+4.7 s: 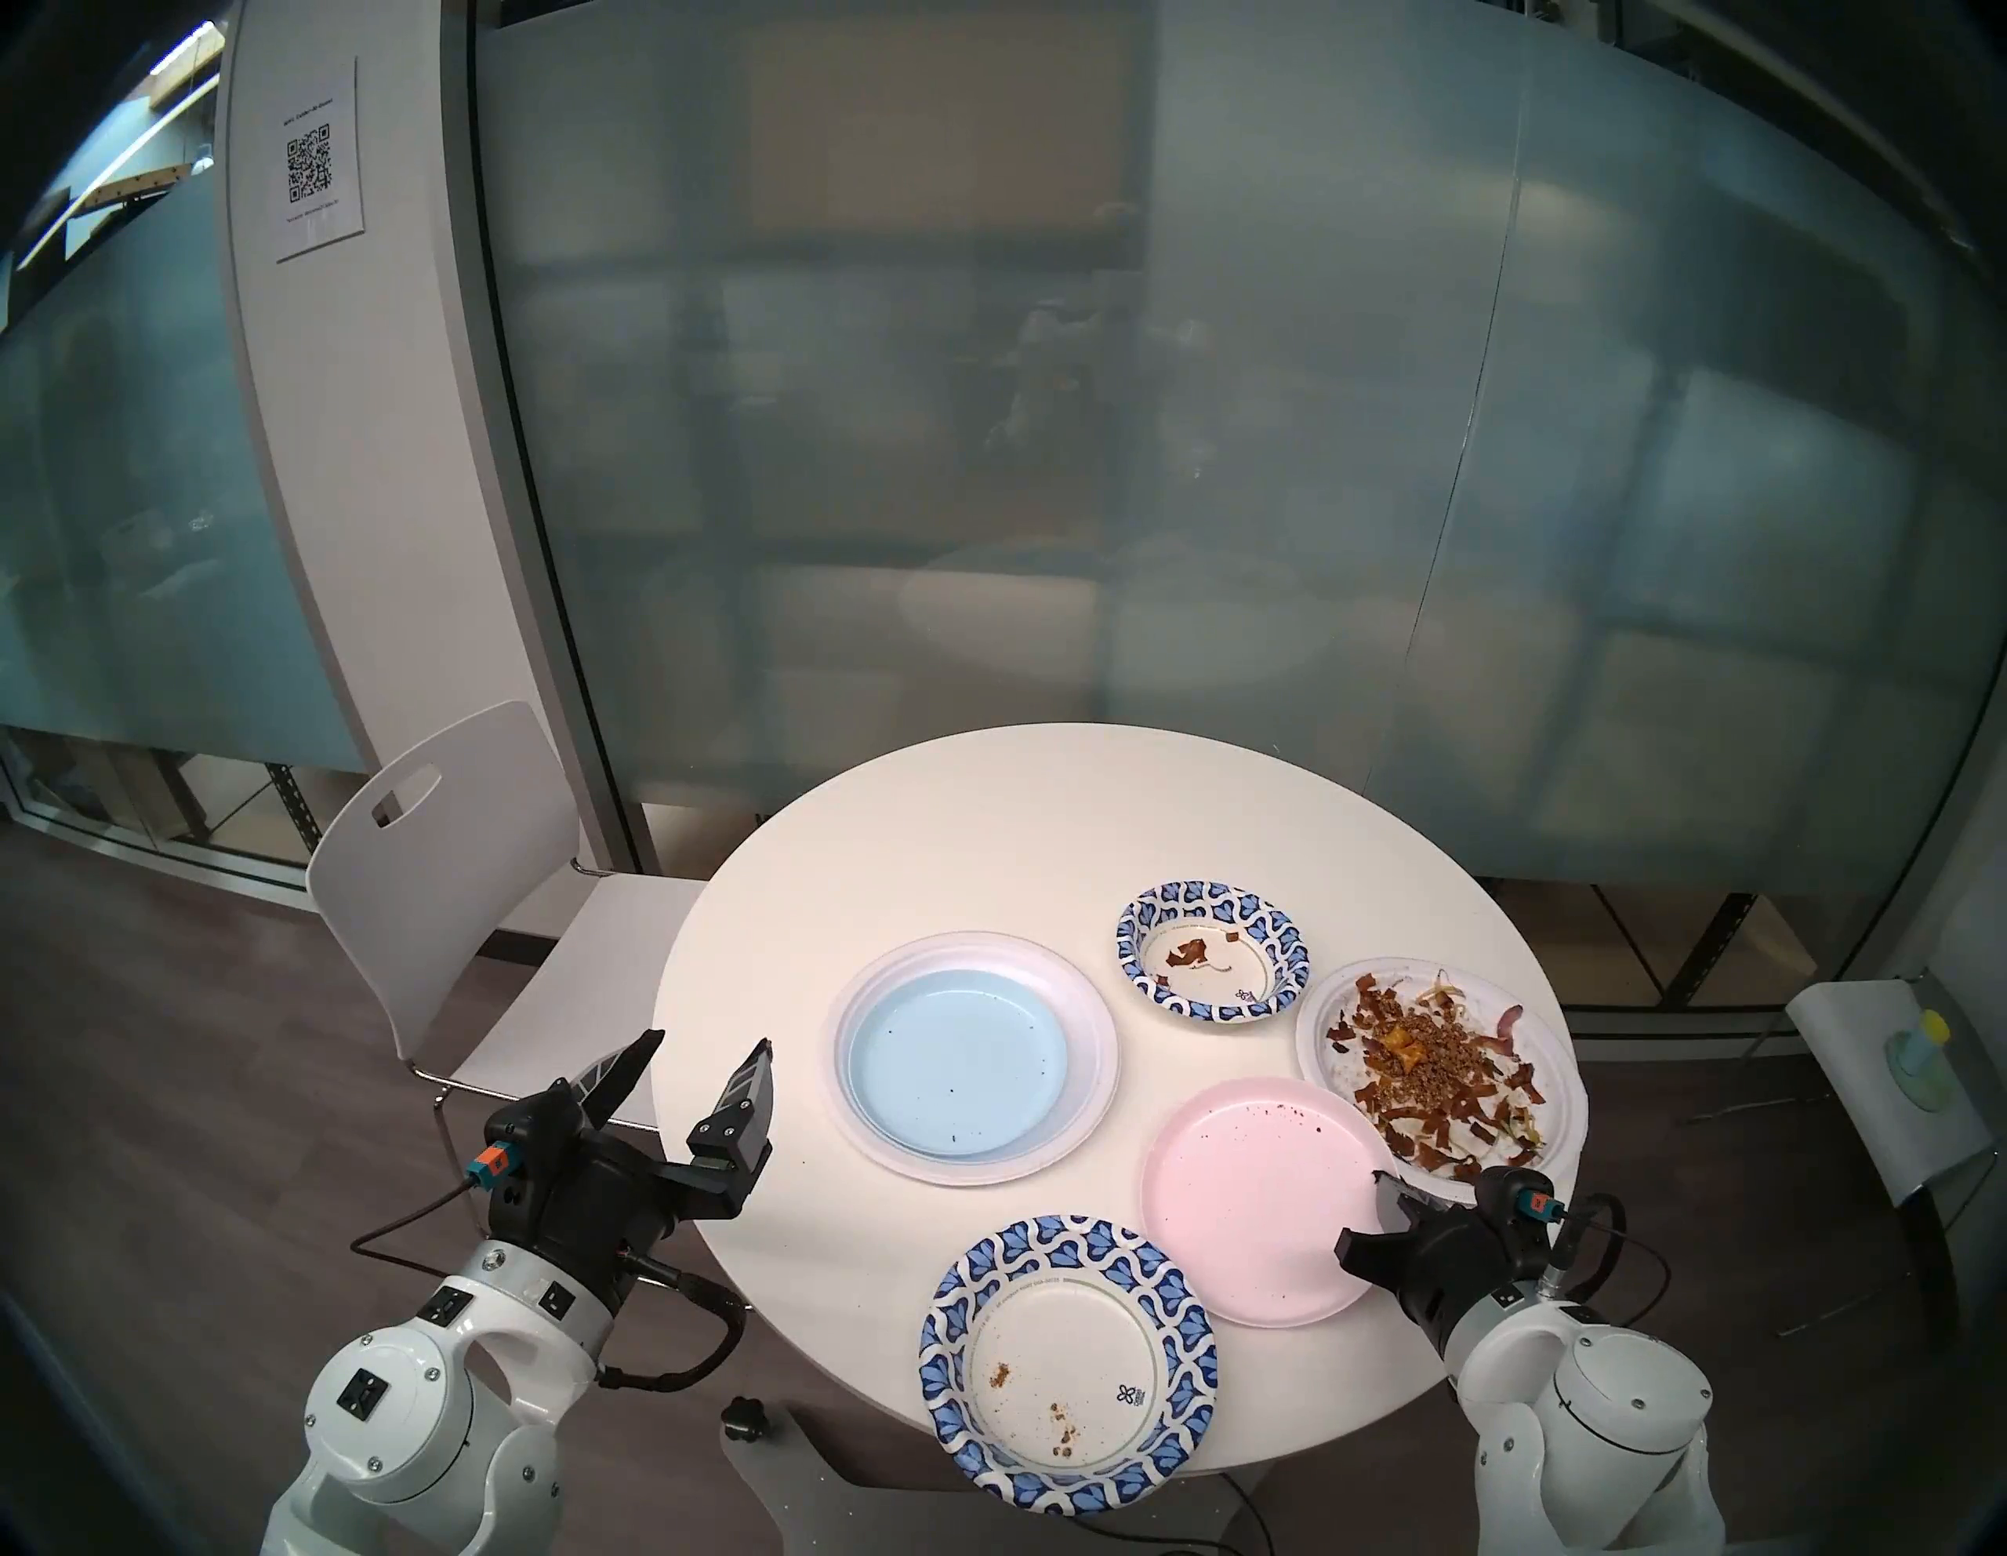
pink plate: (1270, 1202) (1295, 1161) (1270, 1095) (1188, 1057) (1113, 1025) (1063, 1022) (1012, 1019) (967, 1023) (955, 1039) stops
robot's right gripper: (1380, 1177)/(1376, 1176) (1404, 1142)/(1401, 1141) (1382, 1084)/(1379, 1082) (1280, 1048)/(1277, 1047) (1207, 1009)/(1204, 1008) (1147, 987)/(1144, 986) (1091, 980)/(1088, 979) (1059, 989)/(1057, 988) (1040, 1005)/(1037, 1004) (1048, 1004)/(1045, 1003) (1068, 1005)/(1023, 1007)

